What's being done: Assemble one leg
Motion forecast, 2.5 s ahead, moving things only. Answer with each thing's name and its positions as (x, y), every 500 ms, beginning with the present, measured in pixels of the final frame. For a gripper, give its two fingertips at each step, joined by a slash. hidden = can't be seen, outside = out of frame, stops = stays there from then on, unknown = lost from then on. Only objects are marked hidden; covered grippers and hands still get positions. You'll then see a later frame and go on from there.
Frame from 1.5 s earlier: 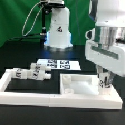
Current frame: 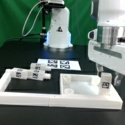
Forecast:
gripper: (102, 77)/(115, 84) (99, 78)/(118, 83) (98, 81)/(111, 83) (101, 81)/(108, 83) (102, 80)/(105, 84) (104, 81)/(104, 84)

